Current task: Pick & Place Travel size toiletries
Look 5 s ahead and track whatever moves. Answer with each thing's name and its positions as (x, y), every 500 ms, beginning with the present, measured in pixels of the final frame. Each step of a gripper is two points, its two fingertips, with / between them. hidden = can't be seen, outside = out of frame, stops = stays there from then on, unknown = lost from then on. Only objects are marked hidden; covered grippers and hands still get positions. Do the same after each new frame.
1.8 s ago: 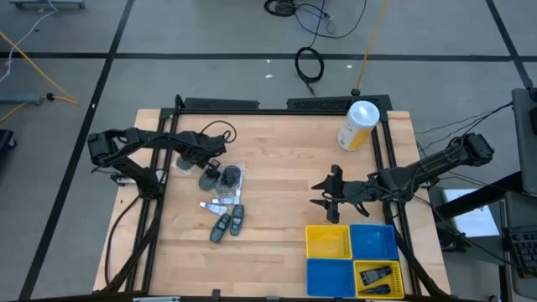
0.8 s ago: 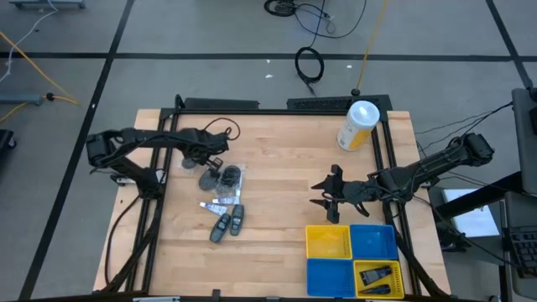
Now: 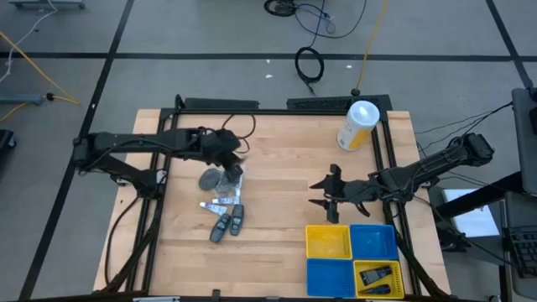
wrapped dark round pad: hidden (265, 183) (279, 195) (289, 201) (294, 196) (295, 195) (296, 195) (300, 199) (319, 206) hidden hidden
robot's left gripper: (242, 161)/(242, 161) (263, 181)/(263, 181) (278, 195)/(278, 195) (286, 199)/(286, 199) (290, 192)/(290, 192) (290, 191)/(290, 191) (290, 189)/(290, 191) (290, 184)/(290, 192) stops
robot's right gripper: (308, 199)/(310, 188) (304, 198)/(304, 186) (303, 198)/(303, 185) (303, 198)/(303, 186) (303, 198)/(303, 186) (303, 198)/(303, 192) (303, 197)/(303, 196) (306, 202)/(306, 201) (327, 207)/(327, 206) (360, 220)/(360, 219) (381, 230)/(382, 229)

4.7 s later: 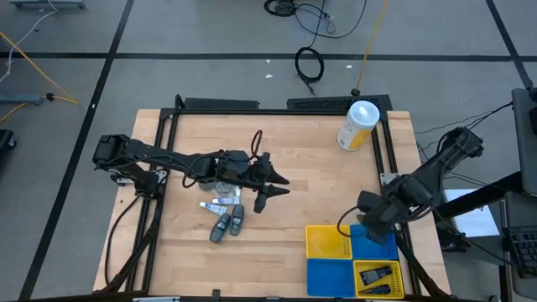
robot's left gripper: (290, 183)/(290, 191) (290, 183)/(290, 191) (290, 183)/(290, 191) (290, 183)/(290, 191) (289, 183)/(289, 191) (285, 185)/(285, 192) (258, 173)/(261, 180) (244, 166)/(249, 170) (242, 167)/(248, 171) (240, 173)/(245, 177) (240, 172)/(246, 178)
robot's right gripper: (374, 223)/(375, 222) (382, 232)/(383, 231) (384, 231)/(385, 230) (382, 228)/(385, 224) (384, 228)/(388, 219) (371, 227)/(375, 218) (336, 211)/(339, 202) (322, 202)/(325, 194) (324, 198)/(327, 190) (320, 199)/(323, 191) (319, 200)/(322, 191)

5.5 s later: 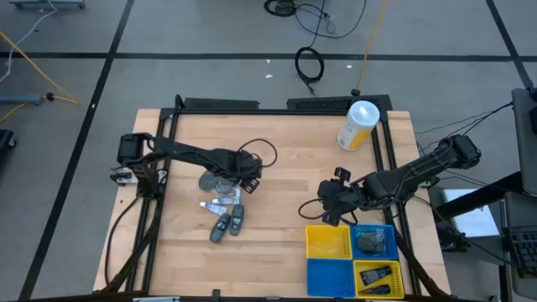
black item in clear wrapper: (231, 176) (227, 177) (228, 174) hidden (284, 215) (291, 215) (292, 214) (295, 214) (296, 213) (298, 213) (312, 219)
grey round pad: (209, 180) (201, 176) (195, 175) stops
grey round pad: (226, 185) (219, 182) (215, 181) stops
robot's left gripper: (235, 171)/(245, 179) (228, 173)/(236, 180) (235, 171)/(235, 171) (262, 176)/(262, 176) (283, 221)/(283, 221) (289, 219)/(289, 219) (289, 217)/(289, 217) (292, 216)/(292, 216) (293, 215)/(292, 216) (294, 209)/(291, 218) (281, 198)/(279, 211)
robot's right gripper: (319, 200)/(322, 191) (317, 200)/(319, 192) (315, 199)/(318, 190) (315, 199)/(317, 190) (305, 199)/(306, 189) (301, 209)/(300, 200) (300, 218)/(297, 209) (299, 216)/(297, 208) (299, 213)/(299, 212) (301, 213)/(301, 212) (324, 217)/(323, 216)

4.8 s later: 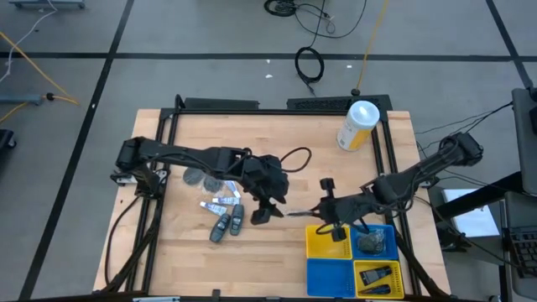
black item in clear wrapper: (299, 213) (332, 228) (354, 238) (361, 240) (368, 243) stops
robot's left gripper: (286, 204)/(283, 216) (280, 196)/(279, 207) (281, 195)/(280, 206) (281, 195)/(280, 206) (281, 195)/(280, 206) (281, 195)/(280, 206) (281, 195)/(280, 206) (281, 195)/(280, 206) (274, 192)/(274, 203) (242, 180)/(245, 191) (229, 194)/(235, 202)
robot's right gripper: (311, 214)/(311, 212) (345, 228)/(345, 227) (374, 235)/(374, 234) (390, 234)/(390, 234) (391, 242)/(391, 242) (386, 240)/(386, 238) (381, 239)/(382, 233) (384, 237)/(386, 229) (364, 228)/(366, 220) (333, 213)/(334, 205) (326, 207)/(327, 198)

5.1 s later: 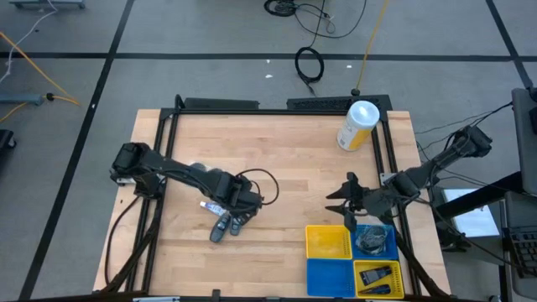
small grey bottle: (237, 219) (236, 219) (235, 220) (233, 220) (240, 219) hidden (307, 204) (316, 204) (319, 198) (321, 190) (322, 185)
robot's left gripper: (229, 198)/(236, 206) (222, 202)/(235, 212) (231, 210)/(244, 219) (232, 214)/(242, 220) (239, 213)/(246, 220) (277, 211)/(280, 221) (312, 203)/(311, 215) (327, 205)/(322, 218) (332, 187)/(329, 202) (331, 174)/(331, 188) (330, 174)/(331, 189)
robot's right gripper: (325, 207)/(326, 198) (325, 207)/(325, 198) (325, 207)/(325, 198) (325, 207)/(325, 198) (324, 206)/(325, 197) (324, 206)/(325, 197) (322, 207)/(322, 198) (319, 209)/(318, 196) (316, 209)/(315, 190) (305, 198)/(306, 181) (305, 194)/(306, 184)

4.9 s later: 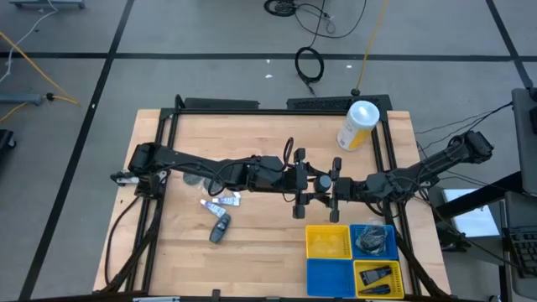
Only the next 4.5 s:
small grey bottle: (322, 185) (322, 186) (322, 199) (323, 214) (323, 230) (326, 257) (330, 270) (330, 276) (328, 281) (326, 285)
robot's left gripper: (330, 174)/(331, 189) (330, 170)/(330, 192) (312, 165)/(313, 188) (293, 162)/(295, 183) (290, 161)/(293, 183) (287, 161)/(290, 182) (283, 162)/(287, 183) (278, 163)/(281, 183) stops
robot's right gripper: (305, 194)/(306, 184) (305, 195)/(306, 185) (308, 197)/(308, 186) (313, 211)/(313, 201) (319, 247)/(317, 237) (330, 279)/(328, 270) (337, 293)/(336, 284) (341, 296)/(341, 287) stops

